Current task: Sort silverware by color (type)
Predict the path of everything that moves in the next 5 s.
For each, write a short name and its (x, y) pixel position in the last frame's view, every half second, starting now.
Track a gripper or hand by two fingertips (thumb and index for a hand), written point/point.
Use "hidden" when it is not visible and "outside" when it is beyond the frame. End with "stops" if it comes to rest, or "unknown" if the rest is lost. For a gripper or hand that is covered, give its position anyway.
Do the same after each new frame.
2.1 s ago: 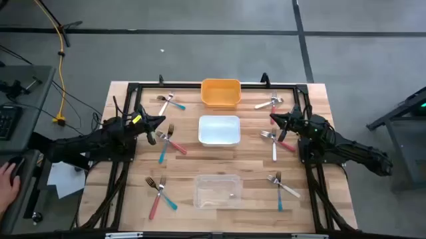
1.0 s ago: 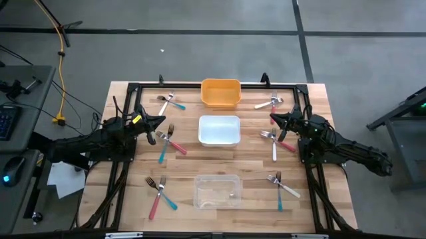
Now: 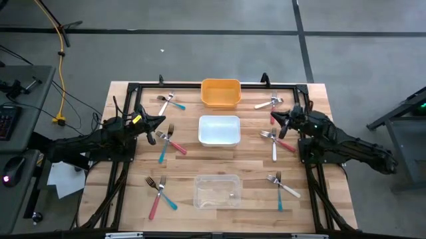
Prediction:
pink-handled fork: (278, 141) (278, 141) (278, 141) (278, 141) (274, 139) (269, 136) (267, 135) (267, 135) (266, 135) (260, 127) (232, 126)
robot's right gripper: (271, 113)/(271, 113) (267, 128)/(269, 126) (272, 140)/(276, 136) (269, 139)/(271, 137) (265, 139)/(265, 139) (258, 121)/(258, 121) (262, 137)/(265, 133) (262, 134)/(263, 130) (260, 135)/(260, 134) (247, 120)/(247, 120) (216, 122)/(217, 122)

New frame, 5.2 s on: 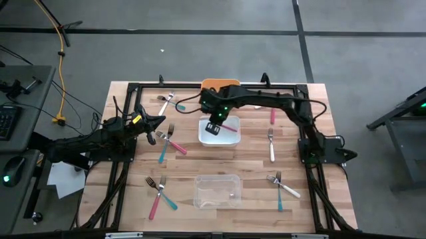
pink-handled fork: (220, 125) (221, 125) (221, 128) (220, 134) stops
robot's left gripper: (165, 117)/(165, 117) (165, 117)/(165, 117) (165, 117)/(165, 117) (166, 117)/(166, 117) (165, 117)/(166, 117) (165, 116)/(165, 116) (166, 116)/(166, 116) (174, 118)/(174, 118) (178, 100)/(178, 100) (176, 103)/(177, 103) (172, 101)/(172, 105)
robot's right gripper: (214, 123)/(214, 123) (217, 123)/(217, 123) (216, 127)/(217, 124) (215, 120)/(215, 120) (214, 122)/(214, 122) (231, 120)/(231, 120) (239, 105)/(239, 105) (241, 98)/(241, 98) stops

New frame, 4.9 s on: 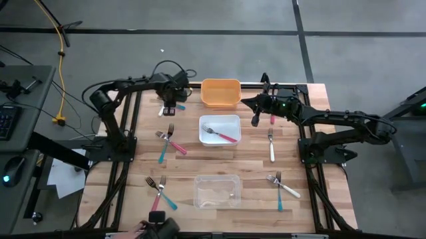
teal-handled fork: (171, 102) (171, 102) (171, 102) (171, 101) (182, 97) (200, 91) (216, 87) (217, 90) (217, 92) (219, 98) (218, 98)
hand on the left: (144, 232)/(142, 224) (146, 227)/(144, 220) (144, 226)/(143, 218) (143, 226)/(143, 219) (156, 229)/(156, 222) (177, 232)/(176, 226) (195, 233)/(194, 226) (200, 223)/(199, 216) (199, 221)/(199, 214) (196, 225)/(196, 219) outside
robot's left gripper: (172, 101)/(171, 104) (172, 99)/(171, 103) (171, 100)/(170, 102) (171, 101)/(171, 103) (170, 93)/(170, 93) (194, 82)/(194, 82) (219, 88)/(219, 89) (217, 90)/(217, 90) (217, 90)/(217, 91) (217, 90)/(217, 90) (213, 88)/(213, 88)
robot's right gripper: (241, 100)/(241, 100) (240, 104)/(240, 104) (238, 107)/(238, 107) stops

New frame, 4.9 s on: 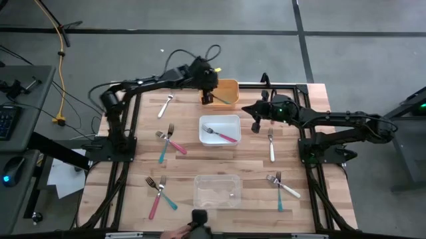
white-handled fork: hidden hidden (269, 104) (269, 104) (269, 103) (269, 102) (269, 100) (267, 106) (250, 141) (224, 174) (218, 183)
robot's left gripper: (216, 87)/(216, 87) (200, 99)/(200, 99) (191, 109)/(191, 109) stops
robot's right gripper: (242, 109)/(242, 109) (248, 104)/(248, 104) (270, 100)/(273, 96) (270, 106)/(271, 99) (268, 107)/(269, 100) (268, 107)/(269, 102) (268, 104)/(269, 102) (267, 106)/(268, 105) (253, 146)/(253, 144) (225, 176)/(226, 174) (218, 184)/(219, 183)

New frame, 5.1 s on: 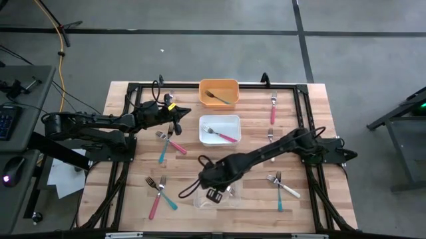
robot's left gripper: (191, 109)/(191, 109) (191, 109)/(191, 109) (191, 110)/(191, 110) (191, 111)/(191, 111) (191, 113)/(191, 113) (192, 117)/(192, 117) (181, 125)/(181, 126) (176, 132)/(176, 135) (173, 136)/(172, 141) (173, 139)/(171, 144) (174, 141)/(173, 144)
robot's right gripper: (219, 185)/(219, 183) (216, 188)/(217, 186) (217, 191)/(219, 186) (221, 179)/(221, 178) (228, 157)/(228, 157) (235, 126)/(235, 126) (239, 107)/(239, 107) (242, 98)/(242, 98) (244, 93)/(244, 93) stops

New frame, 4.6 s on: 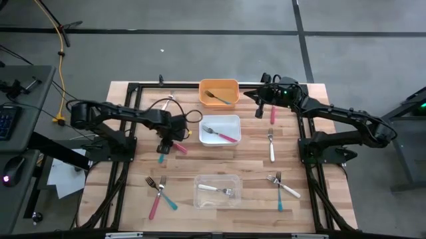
pink-handled fork: (171, 143) (173, 141) (178, 137) (191, 126) (196, 112) (201, 101) (208, 104) (210, 106) (207, 104) (210, 104) (231, 108)
robot's left gripper: (173, 138)/(172, 143) (174, 142)/(173, 144) (182, 138)/(181, 140) (197, 121)/(197, 122) (200, 98)/(201, 100) (202, 98)/(203, 100) (209, 102)/(209, 103) (212, 104)/(212, 104) (212, 104)/(212, 105) (208, 103)/(209, 105) (194, 108)/(197, 111)
robot's right gripper: (244, 93)/(244, 93) (244, 93)/(244, 93) (244, 94)/(244, 94) (238, 107)/(238, 106) (224, 113)/(227, 105) (217, 109)/(220, 101) (223, 109)/(226, 103) (219, 116)/(221, 112) (219, 112)/(219, 111) (221, 111)/(222, 110) (230, 112)/(230, 111)

